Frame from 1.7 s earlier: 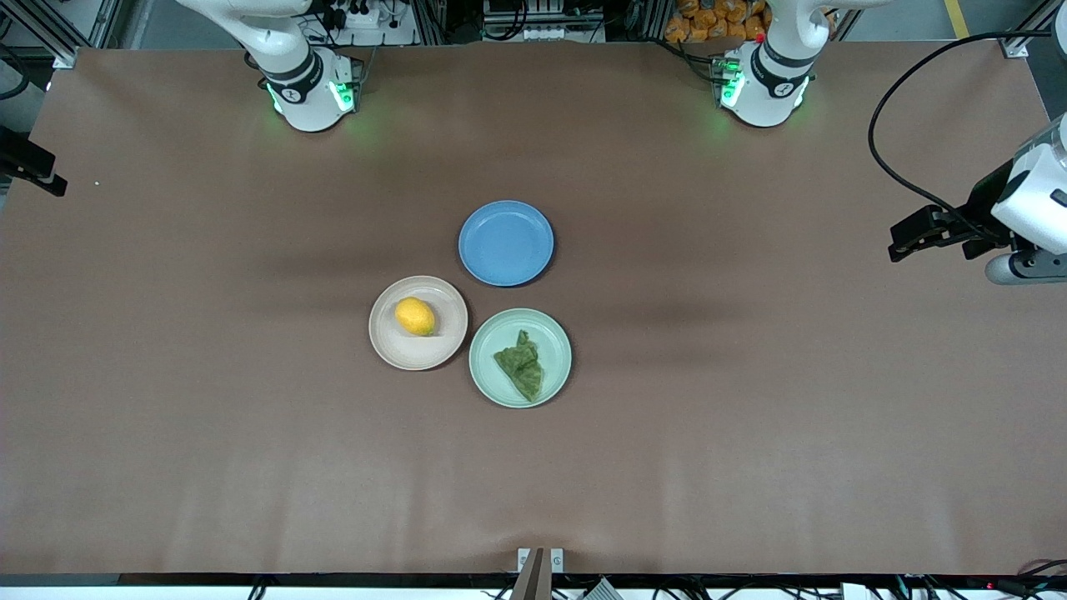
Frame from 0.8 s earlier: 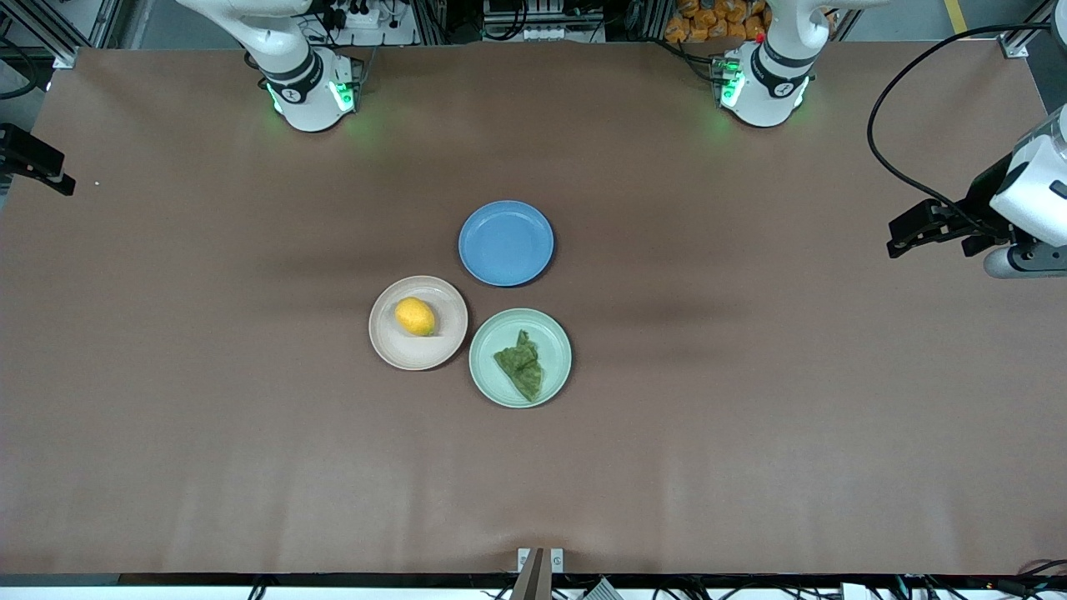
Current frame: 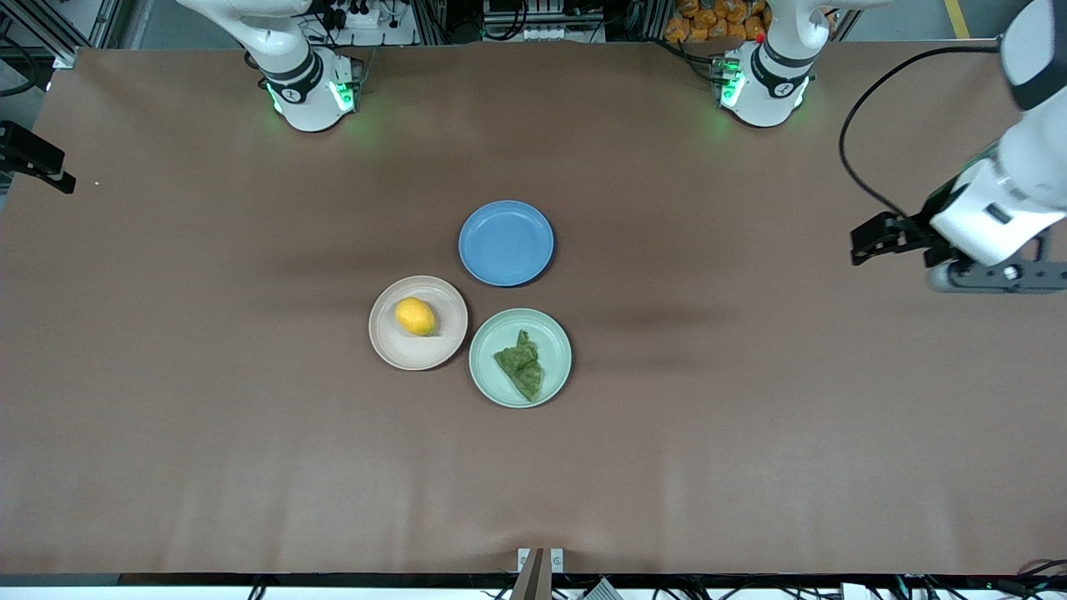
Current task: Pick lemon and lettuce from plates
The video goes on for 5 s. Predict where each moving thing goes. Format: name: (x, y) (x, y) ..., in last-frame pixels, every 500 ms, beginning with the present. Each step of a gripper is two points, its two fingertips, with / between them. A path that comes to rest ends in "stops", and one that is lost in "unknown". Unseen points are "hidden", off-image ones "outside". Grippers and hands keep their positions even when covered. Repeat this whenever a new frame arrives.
robot's left gripper: (858, 260)/(925, 261) (777, 275)/(841, 280) (702, 288)/(760, 294) (645, 306)/(698, 312) (595, 312)/(645, 315) (555, 318)/(601, 317) (528, 326)/(572, 322) (517, 344)/(560, 337) (511, 359)/(552, 350) (504, 363)/(544, 353) (502, 366)/(540, 355)
robot's right gripper: outside/(71, 188) outside/(73, 186) (13, 190)/(85, 189) (53, 215)/(113, 216) (113, 220)/(168, 222) (179, 232)/(232, 236) (216, 237)/(267, 244) (274, 260)/(320, 272) (320, 282)/(366, 292) (352, 302)/(397, 309) (367, 310)/(410, 317)

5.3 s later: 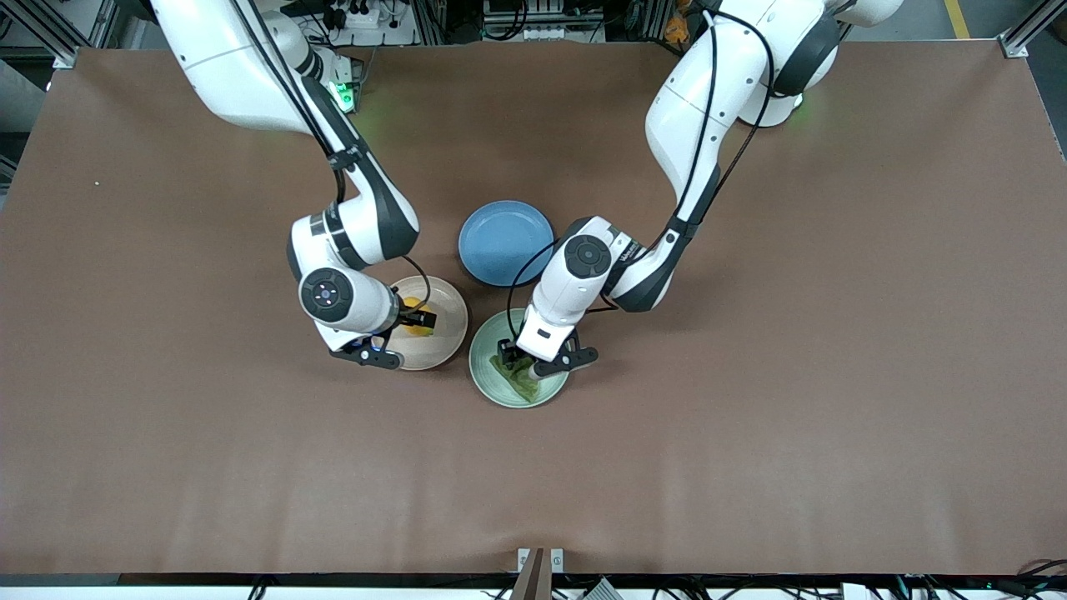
yellow lemon: (415, 317) (412, 318) (405, 320) (370, 327) (307, 327) (236, 331) (200, 339) (207, 347) (213, 351) (218, 353) (222, 356)
green lettuce leaf: (518, 368) (519, 370) (521, 373) (532, 379) (561, 378) (613, 366) (672, 356) (719, 348) (746, 343) (753, 345) (759, 347)
robot's left gripper: (507, 366)/(532, 359) (519, 364)/(520, 364) (520, 368)/(520, 368) (531, 371)/(532, 371) (558, 367)/(559, 367) (612, 357)/(612, 357) (675, 350)/(675, 350) (726, 345)/(727, 345) (759, 331)/(760, 331) (774, 329)/(775, 329) (769, 336)/(780, 336)
robot's right gripper: (382, 312)/(424, 320) (388, 318)/(425, 327) (392, 319)/(421, 328) (355, 326)/(385, 337) (290, 331)/(322, 343) (212, 337)/(245, 344) (175, 343)/(208, 346) (191, 353)/(222, 356) (196, 355)/(228, 358) (191, 351)/(234, 355) (168, 328)/(214, 333)

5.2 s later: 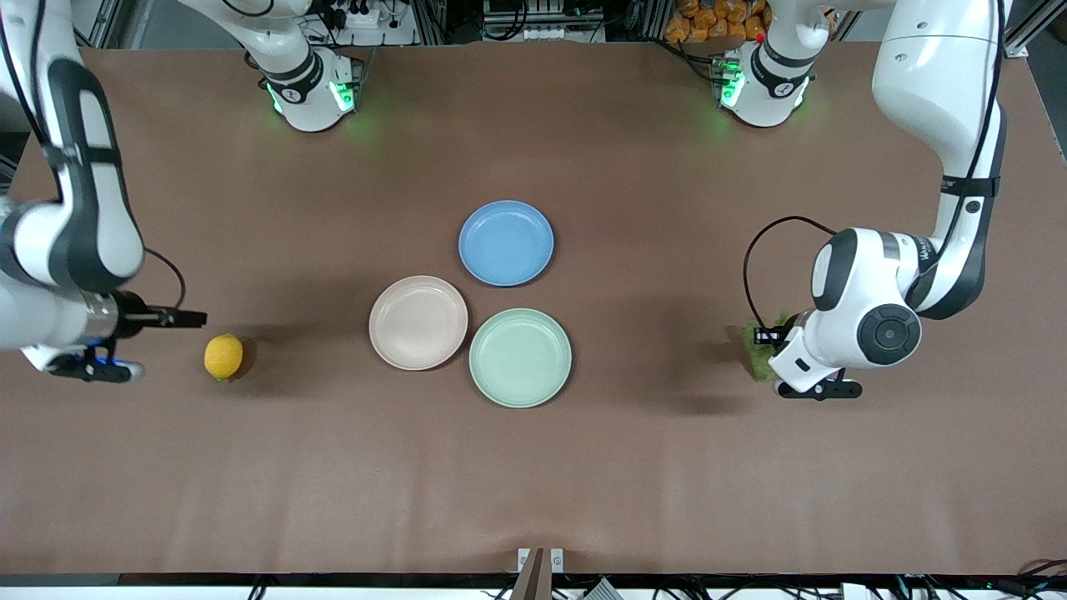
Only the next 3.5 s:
robot's left gripper: (764, 338)/(789, 337) (756, 339)/(805, 338) (765, 343)/(816, 343) (783, 342)/(839, 342) (807, 311)/(868, 310) (852, 275)/(919, 274) (867, 255)/(936, 255) (878, 237)/(948, 237)
robot's right gripper: (154, 313)/(202, 318) (111, 258)/(165, 263) (82, 218)/(144, 220) (48, 212)/(118, 213) (41, 212)/(112, 213) (46, 215)/(116, 216) (60, 217)/(130, 216) (55, 217)/(125, 217)

